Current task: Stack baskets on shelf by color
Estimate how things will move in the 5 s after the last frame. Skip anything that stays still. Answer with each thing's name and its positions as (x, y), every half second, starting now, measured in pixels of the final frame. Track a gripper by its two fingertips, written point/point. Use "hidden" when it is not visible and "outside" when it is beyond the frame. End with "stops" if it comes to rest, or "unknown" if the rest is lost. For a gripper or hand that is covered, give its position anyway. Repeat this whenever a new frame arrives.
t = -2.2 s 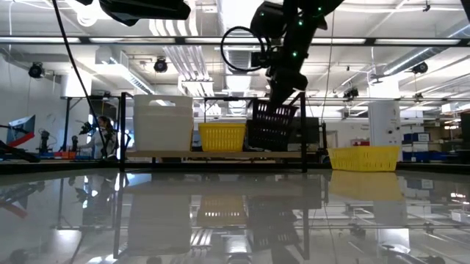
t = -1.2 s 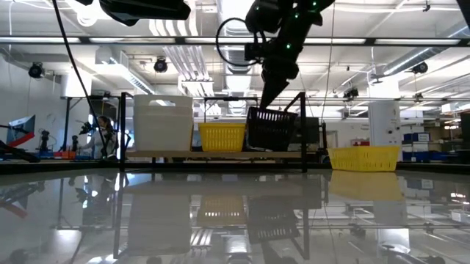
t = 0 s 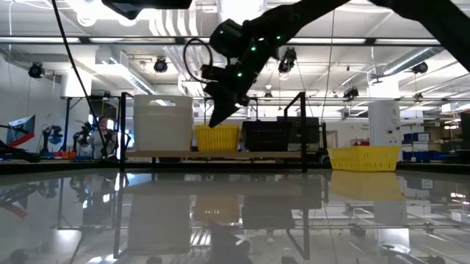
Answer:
left gripper: (190, 5)/(191, 1) (185, 2)/(186, 1) outside outside (223, 17)/(224, 15) (234, 82)/(236, 79) (231, 100)/(233, 97) (228, 118)/(230, 115) (225, 130)/(227, 128) (222, 114)/(225, 112) (218, 75)/(221, 73)
right gripper: (211, 128)/(209, 125) (228, 90)/(226, 88) (258, 99)/(256, 97) (272, 107)/(269, 104) (294, 90)/(290, 86) (358, 83)/(353, 77) (369, 104)/(364, 97) (381, 124)/(375, 117) (389, 132)/(383, 125) (384, 99)/(380, 95) (378, 105)/(373, 102)

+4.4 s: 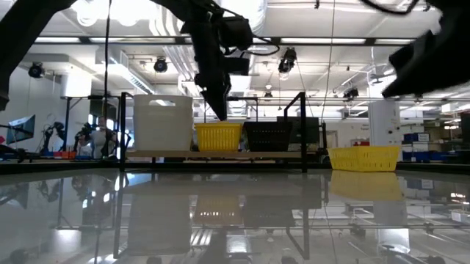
yellow slotted basket: (364, 158) (364, 158) (364, 158) (366, 157) (377, 150) (381, 125) (286, 137) (224, 152) (219, 156) (218, 157) (214, 156)
left gripper: (222, 122)/(225, 120) (219, 83)/(221, 81) (214, 53)/(217, 50) (208, 58)/(212, 55) (204, 54)/(208, 51) (193, 48)/(197, 45) (133, 39)/(137, 36) (113, 26)/(118, 24) (140, 11)/(144, 8) (207, 94)/(213, 91) (201, 145)/(207, 140)
right gripper: (386, 98)/(381, 93) (379, 104)/(375, 101) (373, 117)/(368, 115) (368, 150)/(363, 147) (369, 148)/(366, 145) (371, 109)/(366, 104) (265, 130)/(259, 124) (270, 126)/(263, 122) (391, 82)/(380, 80) (423, 121)/(413, 115) (422, 125)/(412, 116)

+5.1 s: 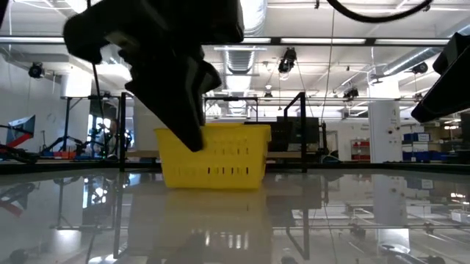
yellow slotted basket: (213, 156) (217, 144) (221, 132) (225, 120) (225, 123) (224, 130) (222, 134) stops
left gripper: (196, 152)/(202, 147) (204, 140)/(209, 135) (213, 128)/(216, 124) (221, 116)/(223, 113) (221, 105)/(223, 103) (231, 107)/(235, 104) (223, 120)/(226, 118) (202, 95)/(205, 93) (174, 64)/(176, 59) (140, 47)/(139, 37) (115, 34)/(112, 28)
right gripper: (421, 122)/(411, 114) (416, 118)/(407, 109) (411, 113)/(402, 104) (405, 108)/(397, 100) (405, 107)/(397, 99) (405, 106)/(397, 98) (405, 105)/(397, 97) (406, 133)/(398, 126) (394, 115)/(388, 108) (370, 55)/(370, 46) (377, 37)/(379, 33)

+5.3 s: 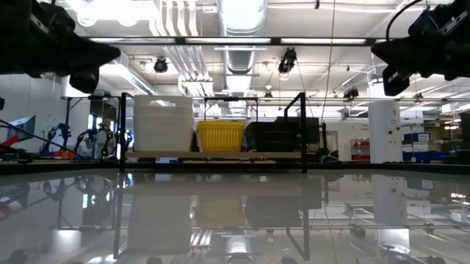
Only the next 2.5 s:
left gripper: (120, 54)/(118, 49) (120, 56)/(117, 51) (120, 60)/(118, 55) (121, 64)/(119, 59) (122, 67)/(120, 63) (122, 67)/(120, 63)
right gripper: (372, 51)/(374, 46) (364, 55)/(366, 51) (363, 65)/(364, 61) (362, 75)/(363, 71) (361, 85)/(362, 81) (361, 85)/(362, 81)

